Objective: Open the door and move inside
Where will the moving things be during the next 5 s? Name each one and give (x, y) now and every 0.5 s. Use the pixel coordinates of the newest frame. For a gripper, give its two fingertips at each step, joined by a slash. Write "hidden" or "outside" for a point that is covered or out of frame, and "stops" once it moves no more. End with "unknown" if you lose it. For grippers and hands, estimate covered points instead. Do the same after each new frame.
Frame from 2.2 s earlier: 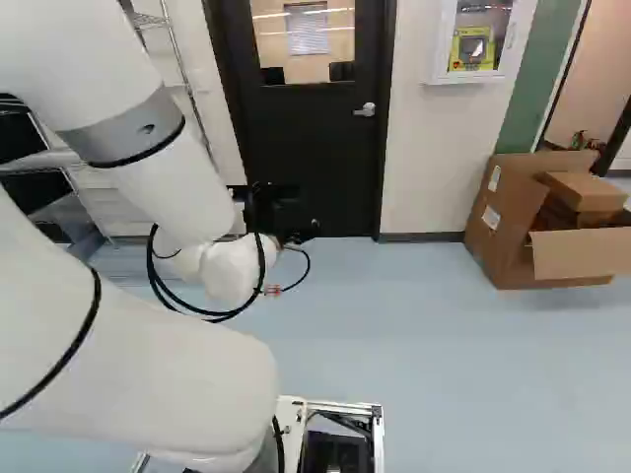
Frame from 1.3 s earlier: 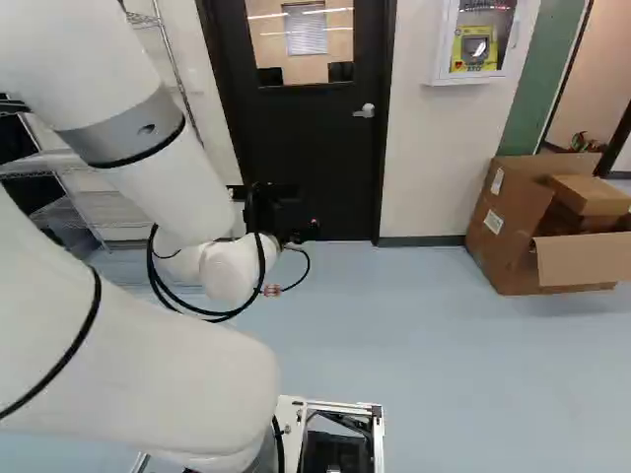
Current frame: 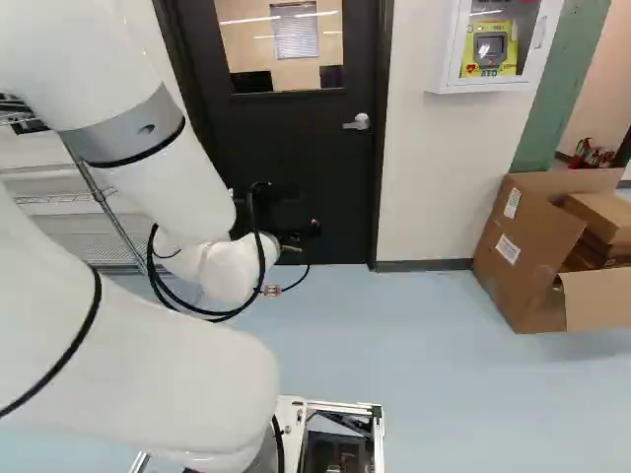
dark door with window and lever handle: (290, 125) (282, 130) (275, 134) (264, 139) (252, 144) (243, 150) (239, 154) stops
black robot gripper: (274, 219)/(317, 222) (274, 219)/(317, 222) (274, 219)/(317, 222) (274, 219)/(317, 222) (274, 219)/(317, 222) (274, 219)/(317, 222) (274, 218)/(317, 221) (276, 210)/(318, 213) (278, 193)/(318, 197) (279, 178)/(318, 182) (280, 165)/(318, 169)

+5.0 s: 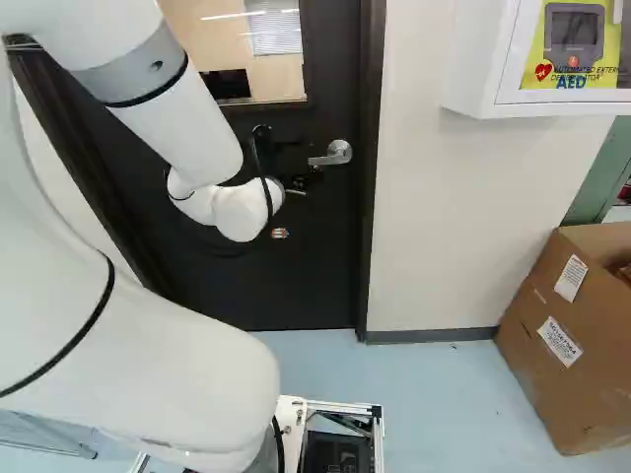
black robot gripper: (280, 165)/(318, 169) (281, 151)/(318, 154) (283, 141)/(319, 144) (288, 140)/(323, 143) (295, 151)/(328, 154) (300, 166)/(332, 168) (303, 175)/(334, 178) (304, 176)/(334, 181) (304, 175)/(333, 183) (304, 172)/(332, 180) (304, 167)/(331, 175)

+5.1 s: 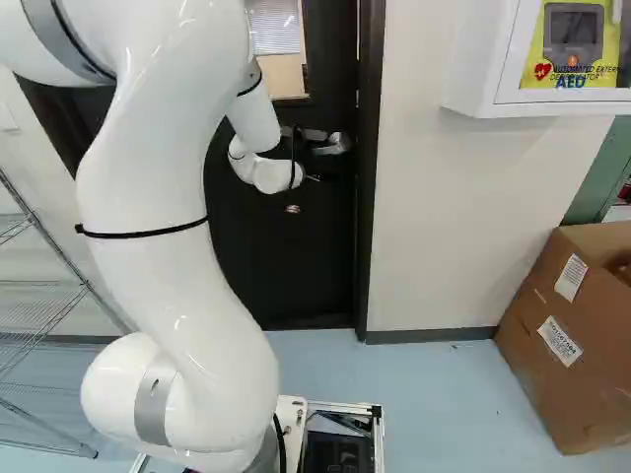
dark door with window and lever handle: (237, 149) (235, 147) (232, 146) (230, 144) (226, 142) (223, 141) stops
black robot gripper: (304, 167)/(330, 173) (302, 164)/(327, 170) (296, 162)/(321, 168) (289, 161)/(313, 167) (282, 160)/(306, 164) (277, 160)/(301, 162) (278, 163)/(303, 165) (279, 166)/(305, 167) (280, 169)/(308, 170) (281, 174)/(310, 172) (283, 178)/(313, 175)

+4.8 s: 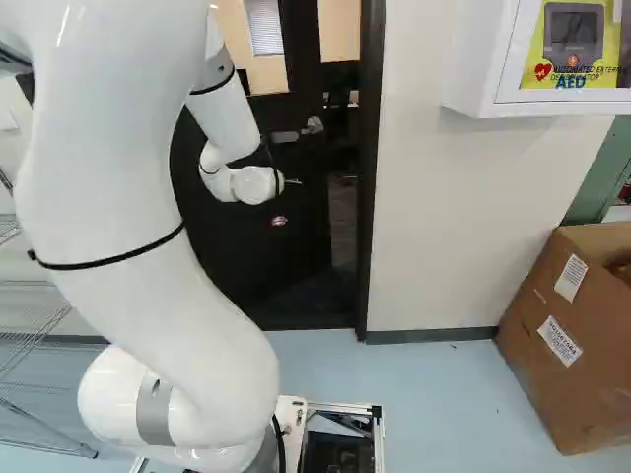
dark door with window and lever handle: (220, 140) (220, 140) (220, 140) (221, 140) (223, 141) (227, 142) (243, 144) (260, 146) (262, 149) (260, 151) (257, 153)

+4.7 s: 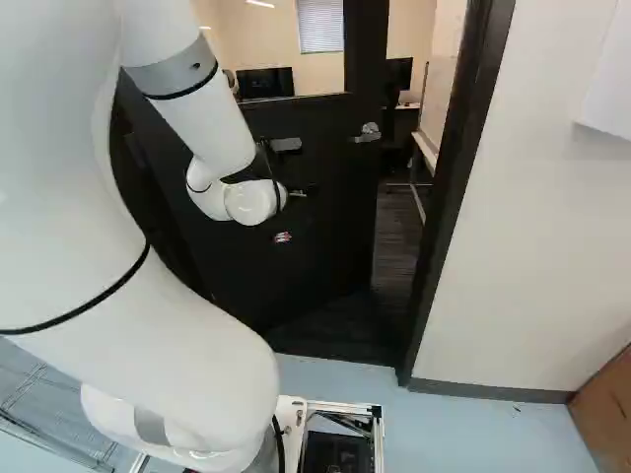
dark door with window and lever handle: (258, 152) (256, 154) (253, 156) (251, 159) (250, 162) (250, 162) (247, 161) (242, 158) (233, 156) (224, 154) (216, 153)
black robot gripper: (284, 186)/(317, 183) (284, 186)/(317, 183) (284, 186)/(317, 183) (284, 186)/(317, 183) (284, 186)/(317, 183) (288, 186)/(320, 185) (291, 184)/(322, 188) (289, 181)/(318, 188) (281, 177)/(309, 183) (274, 173)/(301, 179) (266, 171)/(292, 176)

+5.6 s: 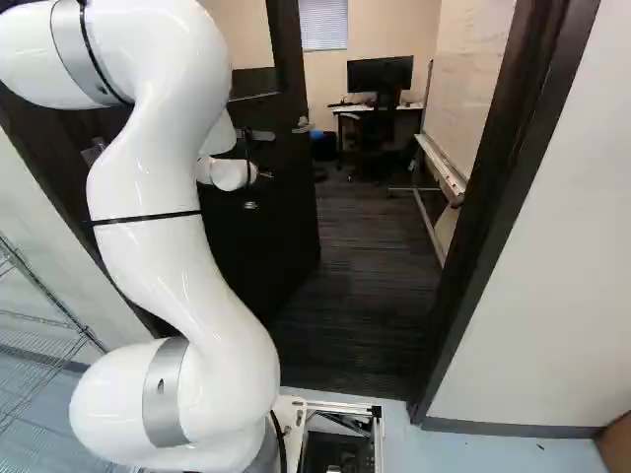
dark door with window and lever handle: (205, 152) (195, 151) (184, 150) (172, 150) (160, 150) (153, 151) stops
black robot gripper: (256, 168)/(282, 171) (246, 166)/(271, 170) (237, 165)/(262, 169) (229, 165)/(254, 169) (225, 165)/(250, 169) (230, 165)/(255, 169) (240, 165)/(265, 168) (252, 164)/(276, 167) (263, 164)/(287, 167) (273, 164)/(298, 167) (279, 165)/(305, 168)

